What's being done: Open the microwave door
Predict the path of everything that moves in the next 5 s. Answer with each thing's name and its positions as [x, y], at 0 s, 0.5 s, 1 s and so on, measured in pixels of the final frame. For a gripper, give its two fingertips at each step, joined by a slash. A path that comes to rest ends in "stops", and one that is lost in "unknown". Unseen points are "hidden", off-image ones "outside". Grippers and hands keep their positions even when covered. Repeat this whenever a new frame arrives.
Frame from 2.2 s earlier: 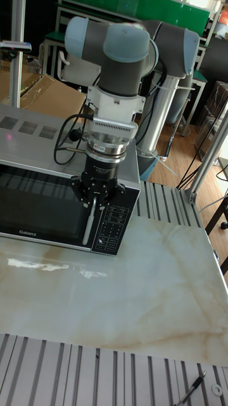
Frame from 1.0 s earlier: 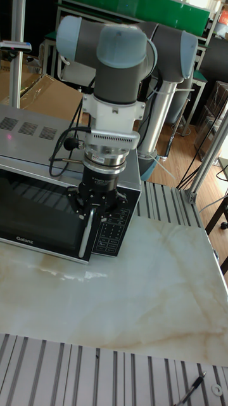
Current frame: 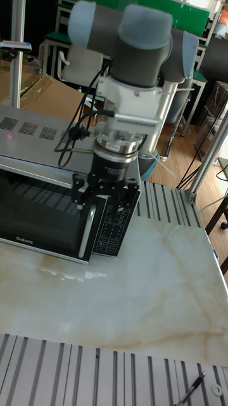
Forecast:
black two-finger gripper: [82, 216]/[114, 219] [90, 210]/[110, 213] [100, 203]/[104, 204] [101, 197]/[105, 198] [102, 190]/[105, 192] [106, 189]/[110, 191] [105, 187]/[109, 188] [100, 184]/[104, 185] [98, 183]/[102, 185] stops

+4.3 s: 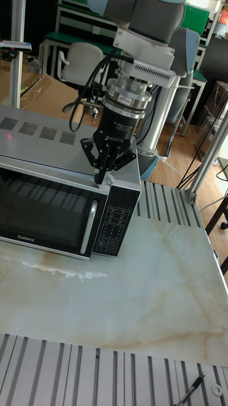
black two-finger gripper: [96, 183]/[100, 184] [97, 184]/[100, 185] [97, 186]/[101, 187] [98, 186]/[101, 187] [99, 185]/[103, 186] [101, 184]/[104, 185] [102, 184]/[106, 185] [103, 184]/[106, 185] [103, 183]/[107, 184] [99, 182]/[103, 184] [92, 181]/[96, 182]

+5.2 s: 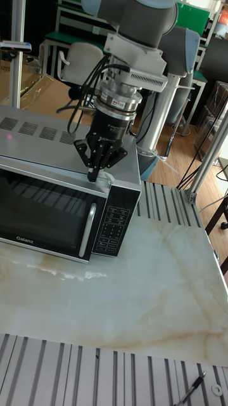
black microwave door: [48, 215] [48, 216] [47, 217] [47, 219] [46, 220] [45, 223] [43, 225] [43, 226] [42, 227] [42, 227] [44, 224]
black two-finger gripper: [90, 181]/[94, 182] [93, 185]/[97, 186] [97, 189]/[101, 190] [96, 192]/[100, 193] [92, 193]/[95, 194] [91, 197]/[95, 198] [91, 203]/[95, 204] [93, 205]/[97, 206] [96, 207]/[100, 208] [99, 209]/[103, 210] [106, 207]/[111, 208]

